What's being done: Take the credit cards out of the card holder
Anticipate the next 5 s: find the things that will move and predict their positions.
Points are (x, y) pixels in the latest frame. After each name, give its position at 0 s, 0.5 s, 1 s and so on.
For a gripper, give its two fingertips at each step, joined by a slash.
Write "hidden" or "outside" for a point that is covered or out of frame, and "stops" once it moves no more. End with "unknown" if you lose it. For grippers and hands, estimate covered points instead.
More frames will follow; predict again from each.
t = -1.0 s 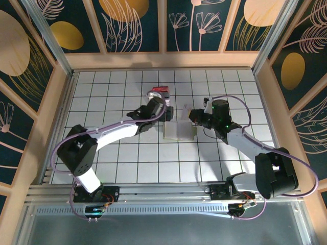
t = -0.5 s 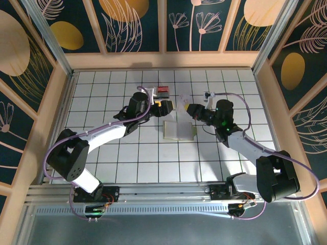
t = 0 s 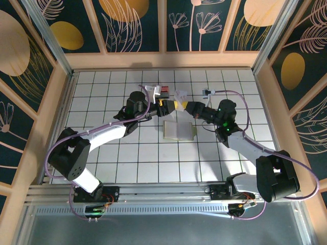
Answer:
white and pink credit card: (180, 101) (175, 100) (164, 98) (161, 99) stops
robot's left gripper: (171, 101)/(176, 101) (175, 99)/(175, 99) (161, 94)/(161, 94) (158, 97)/(158, 97) stops
robot's right gripper: (183, 102)/(183, 102) (181, 103)/(181, 103) (184, 107)/(187, 108) (192, 108)/(199, 111) (199, 105)/(210, 110) (202, 104)/(212, 110) stops

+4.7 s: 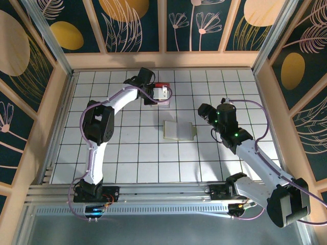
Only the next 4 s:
robot's left gripper: (159, 98)/(159, 98) (158, 97)/(158, 102) (159, 94)/(159, 100) (139, 77)/(150, 95) (100, 102)/(120, 103) (79, 118)/(97, 111) (84, 113)/(102, 109) (88, 114)/(106, 110) (85, 114)/(103, 109)
robot's right gripper: (202, 105)/(213, 111) (202, 105)/(213, 110) (203, 105)/(214, 110) (209, 101)/(226, 108) (222, 97)/(240, 106) (230, 104)/(248, 111) (234, 110)/(253, 117) (235, 110)/(253, 116) (227, 111)/(245, 115)

